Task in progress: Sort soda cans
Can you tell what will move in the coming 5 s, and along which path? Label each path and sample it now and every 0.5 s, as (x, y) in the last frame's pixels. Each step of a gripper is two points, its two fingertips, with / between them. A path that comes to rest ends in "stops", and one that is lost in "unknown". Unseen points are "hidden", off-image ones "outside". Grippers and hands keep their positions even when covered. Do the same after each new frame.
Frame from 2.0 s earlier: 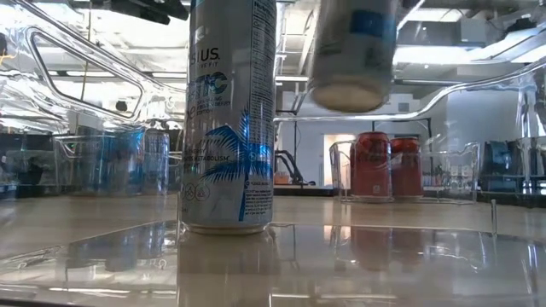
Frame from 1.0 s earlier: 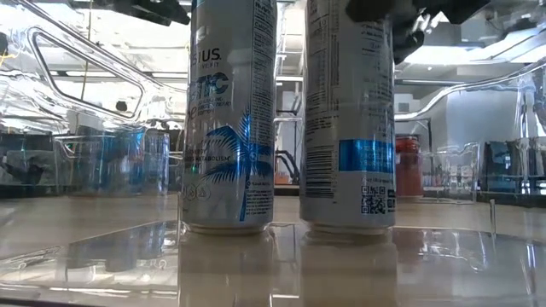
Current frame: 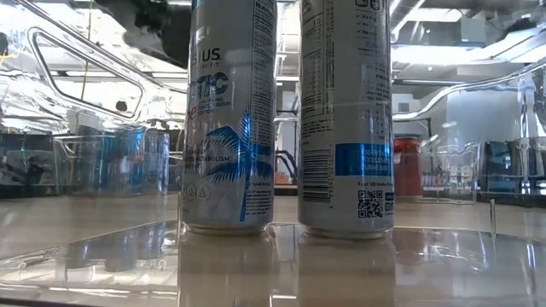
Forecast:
robot's left gripper: (190, 61)/(209, 64) (234, 105)/(247, 109) (229, 123)/(243, 130) (248, 134)/(260, 135) (253, 138)/(263, 136) (255, 137)/(261, 134) (243, 75)/(246, 67) outside outside outside outside
robot's right gripper: outside outside (380, 50)/(396, 53) (372, 71)/(388, 70) (369, 84)/(386, 84) (365, 78)/(382, 80) (363, 74)/(380, 78) (360, 63)/(376, 70) (367, 53)/(380, 64) (378, 18)/(388, 40) (387, 3)/(394, 32)

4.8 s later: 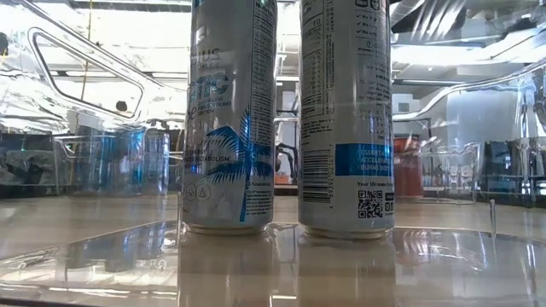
silver and blue Celsius can: hidden (183, 24) (177, 90) (155, 114) (143, 127) (138, 133) (135, 133) (133, 133) (127, 133) stops
robot's right gripper: (384, 2)/(392, 30) outside/(408, 35) outside/(447, 33) outside/(460, 47) outside/(462, 45) (475, 8)/(454, 58) (474, 18)/(453, 60) (444, 49)/(434, 76) (470, 13)/(449, 58) outside outside

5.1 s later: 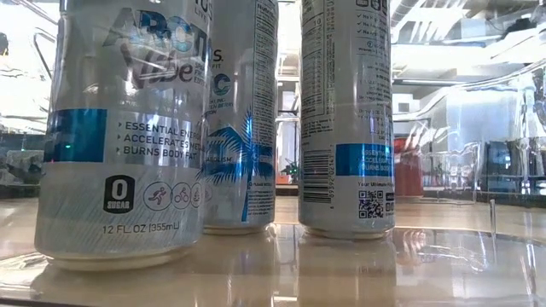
robot's left gripper: outside outside outside outside outside outside (192, 0)/outside (192, 1)/outside (192, 1)/outside (192, 2)/outside (190, 5)/outside

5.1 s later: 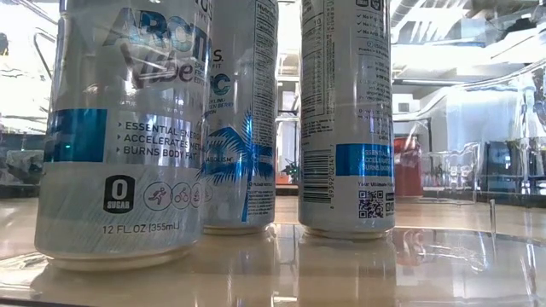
silver and blue Celsius can: hidden hidden hidden (355, 68) (333, 124) (310, 143) (305, 146) stops
robot's left gripper: (190, 6)/outside (188, 10)/outside (187, 14)/outside (184, 19)/outside (184, 20)/outside (184, 20)/outside (184, 20)/outside outside outside outside outside

